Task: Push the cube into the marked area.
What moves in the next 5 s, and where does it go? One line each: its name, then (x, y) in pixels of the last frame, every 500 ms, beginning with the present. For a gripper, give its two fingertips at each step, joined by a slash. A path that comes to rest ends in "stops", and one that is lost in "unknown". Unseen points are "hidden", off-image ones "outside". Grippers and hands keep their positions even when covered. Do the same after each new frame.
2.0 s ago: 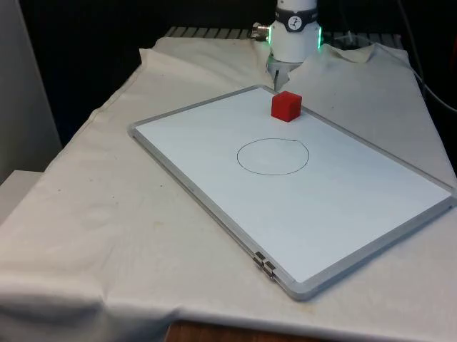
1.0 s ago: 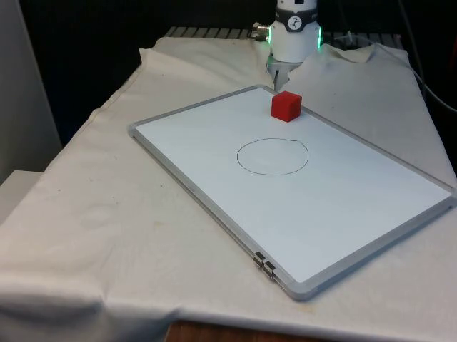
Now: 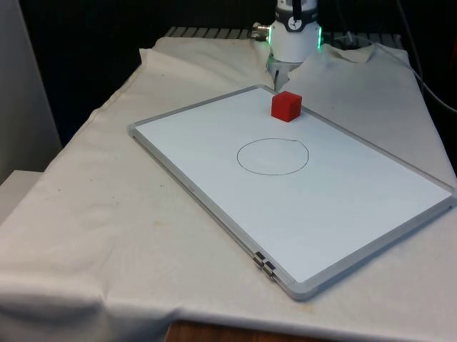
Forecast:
black robot gripper: (296, 19)/(299, 19) (291, 32)/(294, 32) (288, 46)/(292, 46) (290, 61)/(293, 61) (289, 77)/(293, 77) (287, 91)/(290, 91) (281, 100)/(285, 100) (281, 104)/(285, 104) (289, 102)/(293, 102) (292, 105)/(296, 105) (293, 111)/(297, 111)

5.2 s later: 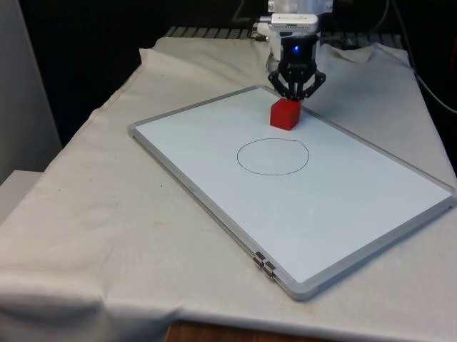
red cube: (286, 114) (284, 118) (284, 122) (284, 125) (285, 128) (282, 131) (277, 134) (272, 136) (269, 140) (270, 142) (274, 143)
black robot gripper: (293, 113)/(297, 113) (284, 112)/(288, 112) (278, 113)/(281, 113) (285, 117)/(288, 117) (291, 122)/(295, 122) (285, 126)/(289, 126) (271, 130)/(275, 131) (256, 135)/(260, 136) (248, 138)/(252, 138) (250, 137)/(254, 137) (256, 134)/(260, 134)

